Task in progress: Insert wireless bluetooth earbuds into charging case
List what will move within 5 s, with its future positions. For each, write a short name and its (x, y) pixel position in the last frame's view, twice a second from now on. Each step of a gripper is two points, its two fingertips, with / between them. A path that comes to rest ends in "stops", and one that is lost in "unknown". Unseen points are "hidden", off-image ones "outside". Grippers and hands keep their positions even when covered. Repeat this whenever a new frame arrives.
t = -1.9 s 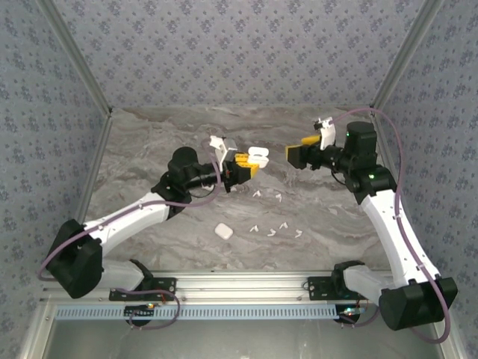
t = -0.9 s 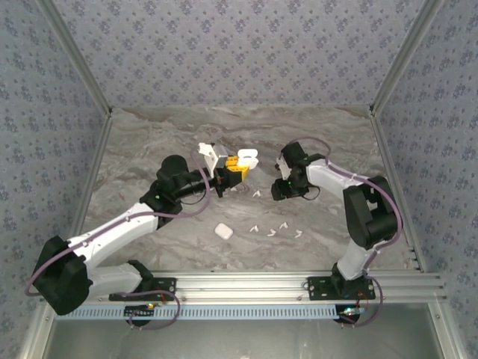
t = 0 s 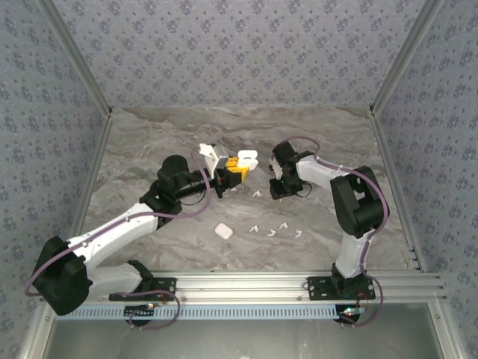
white charging case: (247, 160) (247, 159) (250, 156) (252, 156) (253, 157) (253, 157) (253, 158) (248, 156) (241, 154) (238, 154) (237, 154)
white earbud: hidden hidden hidden hidden (257, 153) (256, 156) (255, 158) (251, 156) (246, 155) (243, 154) (242, 155)
robot's left gripper: (246, 163)/(248, 167) (246, 162)/(248, 165) (250, 158)/(252, 162) (252, 160)/(255, 163) (253, 160)/(255, 163) (253, 160)/(255, 164) (253, 161)/(255, 164) (250, 159)/(253, 162) (239, 157)/(242, 160) stops
robot's right gripper: (275, 195)/(280, 194) (277, 181)/(282, 179) (276, 148)/(282, 146) (259, 151)/(264, 146) (257, 150)/(262, 146) (257, 153)/(262, 149) (252, 154)/(264, 145) (268, 142)/(287, 135) (267, 169)/(290, 166) (261, 186)/(277, 185) (251, 187)/(262, 186)

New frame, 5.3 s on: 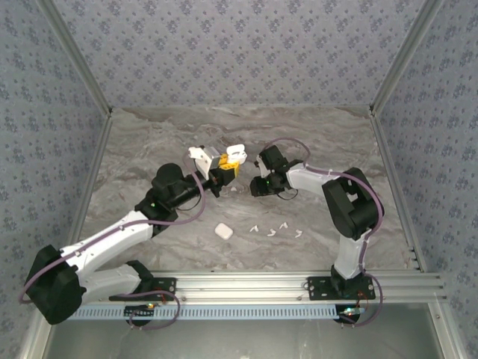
white charging case: (236, 154) (235, 155) (238, 157) (248, 162) (258, 167) (258, 166) (258, 166) (259, 165) (257, 162) stops
white earbud: (241, 155) (240, 155) (243, 158) (253, 164) (262, 170) (262, 170) hidden hidden hidden hidden hidden
robot's left gripper: (235, 158)/(238, 161) (234, 159)/(237, 162) (233, 160)/(237, 163) (246, 165)/(248, 168) (258, 169)/(260, 172) (259, 168)/(261, 172) (260, 169)/(261, 173) (260, 168)/(262, 171) (257, 163)/(259, 167) stops
robot's right gripper: (253, 190)/(261, 189) (255, 191)/(259, 190) (259, 181)/(263, 180) (275, 154)/(279, 152) (264, 156)/(268, 153) (258, 160)/(262, 157) (255, 163)/(259, 159) (255, 158)/(267, 144) (260, 152)/(273, 142) (250, 162)/(259, 153) (253, 166)/(262, 155)

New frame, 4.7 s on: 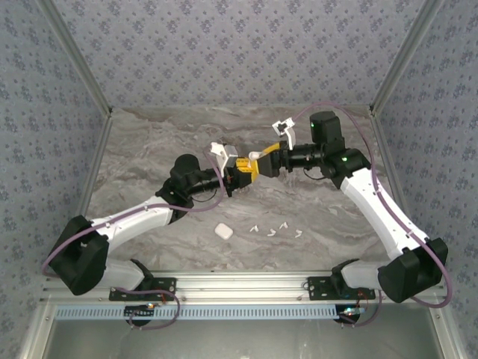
robot's left gripper: (257, 163)/(259, 167) (256, 163)/(258, 167) (249, 161)/(252, 163) (250, 160)/(253, 160) (253, 164)/(256, 163) (246, 163)/(256, 162) (233, 148)/(246, 147) (182, 152)/(202, 149) (161, 161)/(183, 154) stops
robot's right gripper: (251, 164)/(260, 155) (253, 169)/(262, 156) (271, 153)/(290, 144) (288, 151)/(309, 151) (292, 150)/(314, 150) (296, 150)/(317, 153) (283, 168)/(305, 170) (235, 226)/(256, 214) (215, 239)/(229, 223) (220, 242)/(231, 229) (221, 238)/(229, 229)

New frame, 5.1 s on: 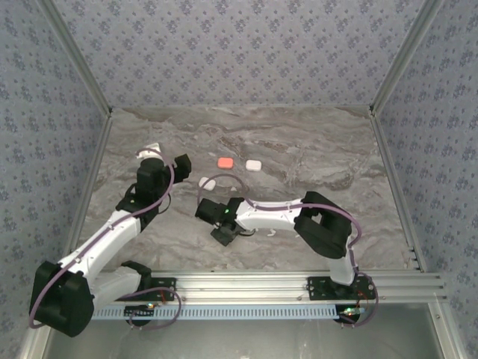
white charging case: hidden hidden hidden (254, 161) (254, 162) (254, 161) (255, 156) (259, 156) stops
robot's left gripper: (161, 161)/(183, 154) (187, 144)/(206, 144) (221, 151)/(231, 154) (242, 155)/(250, 159) (253, 158)/(256, 161) (256, 160)/(257, 161) (255, 157)/(256, 159) (260, 157)/(261, 159) stops
robot's right gripper: (222, 236)/(229, 228) (236, 196)/(244, 188) (260, 161)/(268, 152) (255, 164)/(262, 154) (254, 165)/(260, 155) (254, 169)/(264, 152) (275, 160)/(292, 143) (270, 154)/(280, 144) (267, 153)/(276, 146) (267, 146)/(275, 139) (272, 142)/(282, 137)

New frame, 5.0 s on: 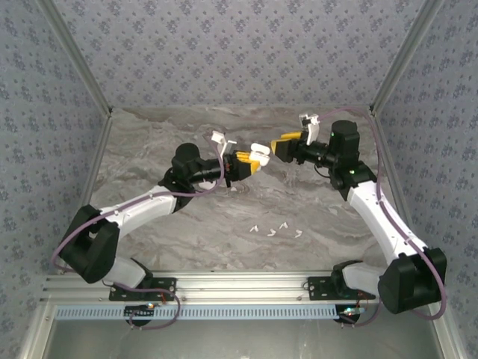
white charging case: (259, 154) (252, 158) (251, 157) (251, 157) (250, 158) (249, 159) (249, 161) (253, 163) (258, 165) stops
white earbud: (299, 233) (299, 233) (299, 233) (299, 233) (299, 233) (299, 233) hidden hidden (262, 162) stops
robot's left gripper: (259, 158)/(260, 161) (251, 162)/(253, 166) (250, 161)/(252, 165) (250, 161)/(251, 164) (249, 161)/(251, 165) (248, 162)/(250, 165) (248, 164)/(250, 167) (256, 167)/(257, 170) stops
robot's right gripper: (272, 142)/(282, 137) (290, 182)/(302, 182) (292, 226)/(302, 228) (292, 229)/(302, 231) (293, 231)/(301, 232) (295, 230)/(300, 231) (292, 194)/(297, 193) (281, 159)/(286, 155) (264, 158)/(268, 153) stops

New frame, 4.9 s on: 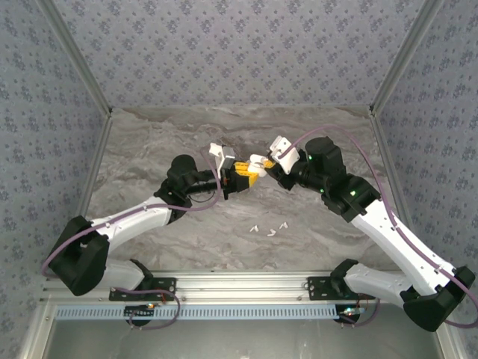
white charging case: (258, 165) (258, 165) (257, 164) (250, 156) (242, 152) (244, 154) stops
white earbud: (263, 164) (261, 167) (261, 165) (256, 157) (248, 153) (250, 156) stops
robot's left gripper: (258, 169)/(259, 172) (258, 169)/(259, 173) (257, 168)/(258, 171) (248, 159)/(250, 163) (241, 157)/(244, 161) stops
robot's right gripper: (264, 161)/(268, 156) (262, 165)/(267, 159) (260, 165)/(268, 151) (277, 142)/(295, 131) (282, 200)/(296, 199) (277, 215)/(288, 214) (279, 221)/(287, 221) (281, 222)/(286, 221) (282, 225)/(289, 224) (281, 226)/(288, 226) (284, 218)/(288, 217)

